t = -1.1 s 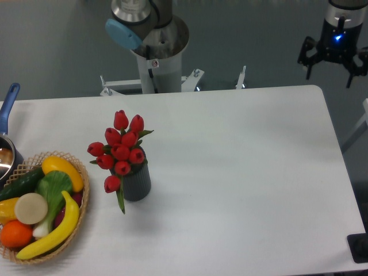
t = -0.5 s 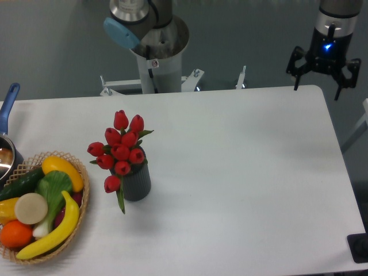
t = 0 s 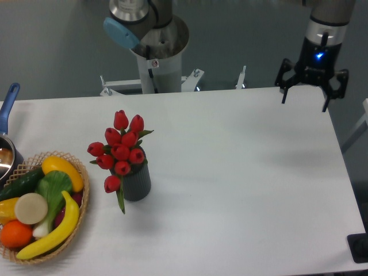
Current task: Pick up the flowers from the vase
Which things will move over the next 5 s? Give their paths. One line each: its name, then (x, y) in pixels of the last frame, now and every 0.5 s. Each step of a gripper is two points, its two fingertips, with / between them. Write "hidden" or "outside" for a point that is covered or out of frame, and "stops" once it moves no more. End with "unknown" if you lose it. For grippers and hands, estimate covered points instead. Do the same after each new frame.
red tulip bouquet: (121, 154) (121, 154) (121, 154) (121, 154) (121, 154) (121, 154) (121, 154) (120, 154) (119, 156) (121, 149) (123, 130)
gripper: (319, 108)/(282, 101) (277, 131)/(242, 119) (207, 162)/(178, 141) (174, 162)/(148, 138) (158, 154)/(136, 130) (144, 158)/(124, 132) (141, 164)/(121, 138) (129, 169)/(114, 147) (125, 164)/(117, 153) (125, 159)/(116, 148) (122, 141)/(112, 130)

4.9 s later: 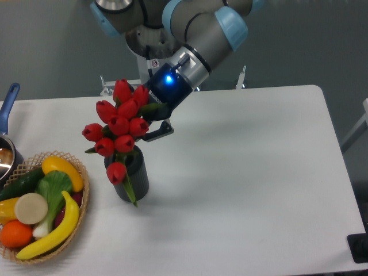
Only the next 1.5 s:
red tulip bouquet: (119, 131) (153, 122) (188, 113) (207, 108)
gripper: (122, 143)/(112, 132) (158, 133)/(145, 123) (186, 119)/(171, 109) (222, 138)/(206, 130)

